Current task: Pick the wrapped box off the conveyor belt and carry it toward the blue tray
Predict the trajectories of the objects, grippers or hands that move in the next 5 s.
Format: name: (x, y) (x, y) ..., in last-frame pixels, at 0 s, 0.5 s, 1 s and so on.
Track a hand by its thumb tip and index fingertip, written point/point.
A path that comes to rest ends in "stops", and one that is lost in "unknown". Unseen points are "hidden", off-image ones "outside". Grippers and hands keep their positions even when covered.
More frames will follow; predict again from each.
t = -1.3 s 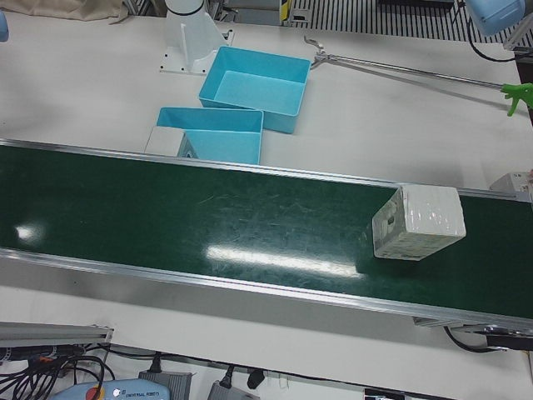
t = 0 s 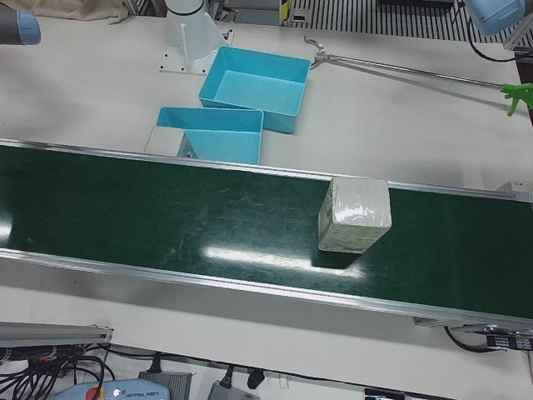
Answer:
white plastic-wrapped box: (354, 215) (333, 212) (312, 210) (290, 207) (268, 205) (246, 203) (226, 201) (206, 198) (187, 196) (167, 194) (147, 191)

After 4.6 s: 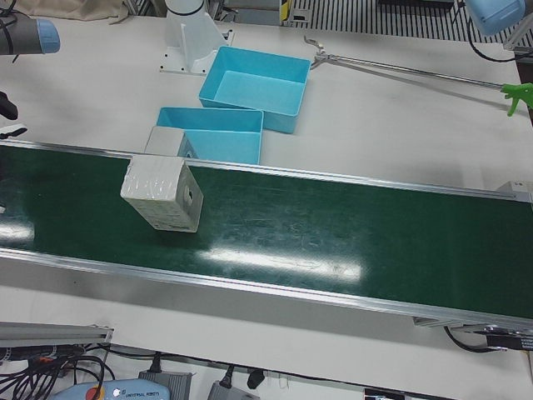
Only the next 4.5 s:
white plastic-wrapped box: (163, 193) (143, 190) (123, 188) (107, 186) (100, 185) (93, 184) (101, 157) (119, 111) (137, 66) (192, 105)
five-fingered robot hand: (26, 128)/(4, 209) (28, 128)/(8, 209) (32, 129)/(14, 210) (41, 133)/(24, 210) (64, 144)/(55, 211) (88, 156)/(85, 211) (107, 135)/(103, 183) (123, 94)/(113, 134) (138, 53)/(123, 86) (147, 49)/(143, 99)

